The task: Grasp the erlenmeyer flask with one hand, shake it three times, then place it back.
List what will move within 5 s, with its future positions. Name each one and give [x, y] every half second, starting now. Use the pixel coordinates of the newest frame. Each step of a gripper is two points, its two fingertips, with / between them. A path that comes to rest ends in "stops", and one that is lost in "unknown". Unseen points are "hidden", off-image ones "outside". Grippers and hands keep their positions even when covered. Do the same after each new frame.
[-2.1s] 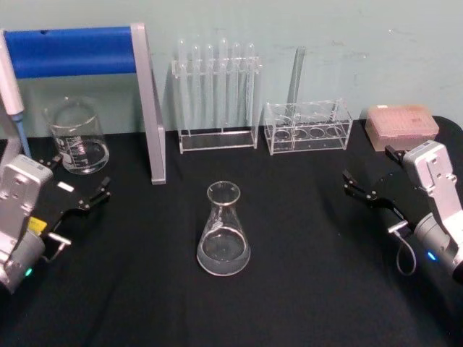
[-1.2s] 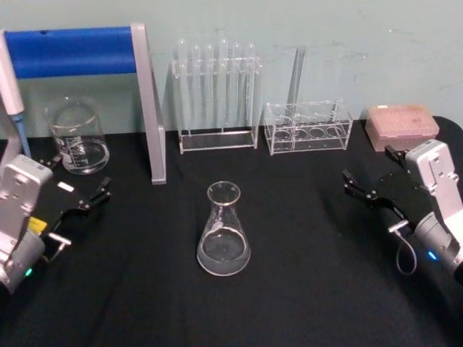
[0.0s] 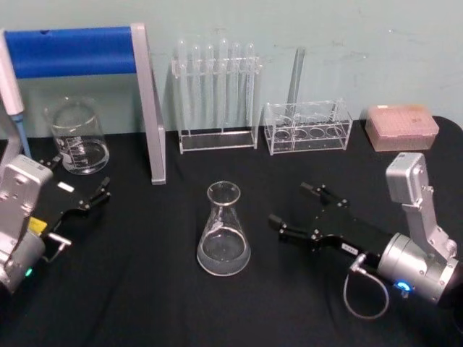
glass erlenmeyer flask: [224, 232] [224, 232] [224, 232] [224, 232] [224, 232] [224, 232] [224, 232] [229, 222] [250, 182] [262, 155] [260, 161]
robot's right gripper: [275, 216]/[304, 186] [246, 233]/[273, 200] [227, 230]/[255, 196] [213, 218]/[240, 184] [203, 214]/[230, 180] [204, 213]/[230, 180] [209, 204]/[224, 187] [214, 198]/[227, 183] [240, 150]/[256, 138] [254, 115]/[272, 104] [253, 118]/[271, 108]

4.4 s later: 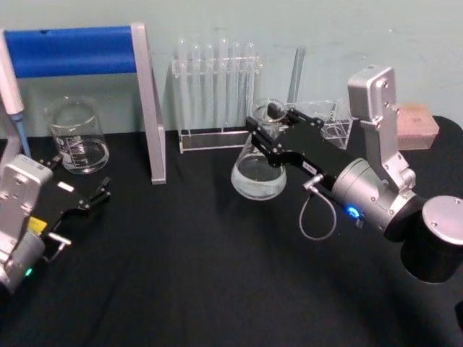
glass erlenmeyer flask: [262, 154] [260, 160] [259, 165] [254, 173] [226, 213] [201, 255] [205, 244] [215, 221] [268, 168] [276, 163] [237, 201]
robot's right gripper: [252, 120]/[270, 109] [254, 116]/[272, 106] [248, 129]/[266, 119] [245, 137]/[263, 126] [211, 179]/[227, 164] [181, 228]/[193, 206] [173, 254]/[182, 229] [195, 197]/[209, 179] [256, 134]/[275, 125] [274, 125]/[293, 118] [223, 169]/[239, 155]

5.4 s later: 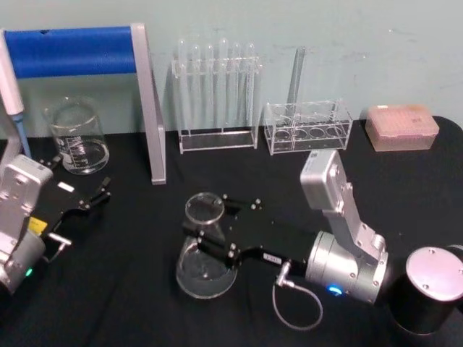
glass erlenmeyer flask: [206, 249] [199, 266] [202, 254] [248, 185] [294, 157] [271, 171] [234, 216] [207, 250] [211, 249] [235, 218] [259, 188]
robot's right gripper: [189, 221]/[202, 200] [175, 257]/[185, 233] [183, 233]/[194, 211] [233, 157]/[249, 144] [286, 123]/[306, 117] [263, 138]/[282, 129] [212, 185]/[228, 169] [189, 228]/[201, 207] [184, 236]/[195, 213] [206, 197]/[220, 179] [244, 156]/[261, 143]

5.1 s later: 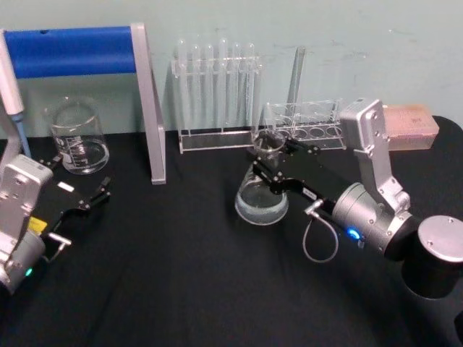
glass erlenmeyer flask: [263, 181] [278, 171] [269, 179] [250, 196] [240, 207] [233, 220] [229, 229] [228, 234] [226, 239] stops
robot's right gripper: [251, 150]/[268, 139] [273, 136]/[291, 126] [261, 145]/[278, 134] [235, 168]/[251, 154] [227, 177]/[242, 162] [221, 191]/[235, 176] [216, 201]/[231, 185] [215, 206]/[229, 190] [212, 212]/[226, 196] [211, 215]/[225, 199] [211, 217]/[225, 201]

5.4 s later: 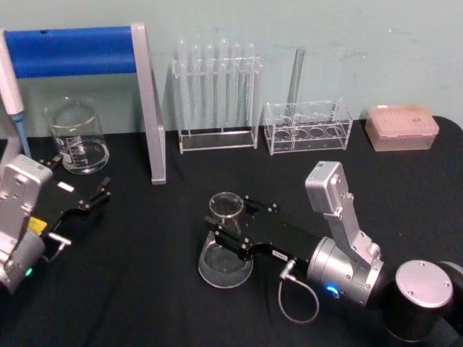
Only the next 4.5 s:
robot's right gripper: [210, 217]/[226, 200] [204, 226]/[233, 193] [204, 227]/[234, 192] [226, 243]/[253, 205] [268, 242]/[294, 204] [313, 163]/[353, 142] [315, 151]/[358, 135] [312, 163]/[353, 145] stops

